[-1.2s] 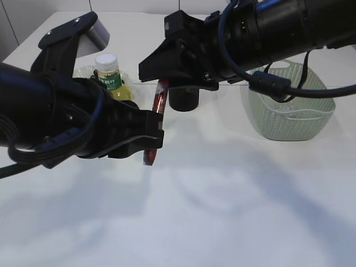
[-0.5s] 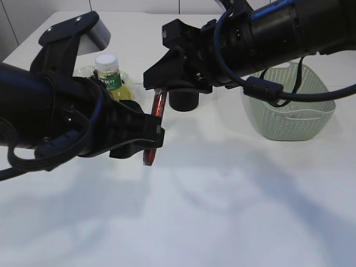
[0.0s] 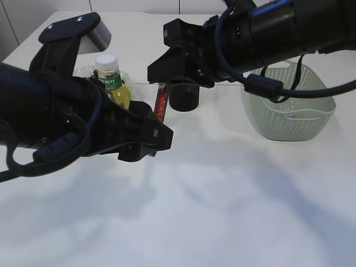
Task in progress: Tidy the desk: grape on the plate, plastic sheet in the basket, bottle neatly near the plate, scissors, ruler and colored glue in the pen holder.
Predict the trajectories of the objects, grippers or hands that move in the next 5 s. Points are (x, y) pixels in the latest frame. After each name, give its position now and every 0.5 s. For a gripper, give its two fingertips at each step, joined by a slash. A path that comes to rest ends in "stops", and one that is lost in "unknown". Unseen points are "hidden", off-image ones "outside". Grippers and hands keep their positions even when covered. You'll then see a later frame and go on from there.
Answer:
red glitter glue tube: (159, 114) (189, 79) (186, 49) (178, 42) (184, 52) (183, 70) (178, 78) (176, 82) stops
robot's left gripper: (134, 134)/(166, 137) (102, 133)/(135, 131) (47, 145)/(82, 143) (15, 144)/(51, 142) (7, 141)/(43, 142) (4, 143)/(40, 145) outside/(32, 155) outside/(24, 147) outside outside outside
robot's right gripper: (152, 74)/(159, 76) (189, 47)/(195, 50) (189, 16)/(194, 18) (176, 12)/(180, 13) (183, 19)/(187, 18) (177, 23)/(190, 21) (191, 47)/(206, 46) (239, 27)/(260, 26) (307, 1)/outside outside outside

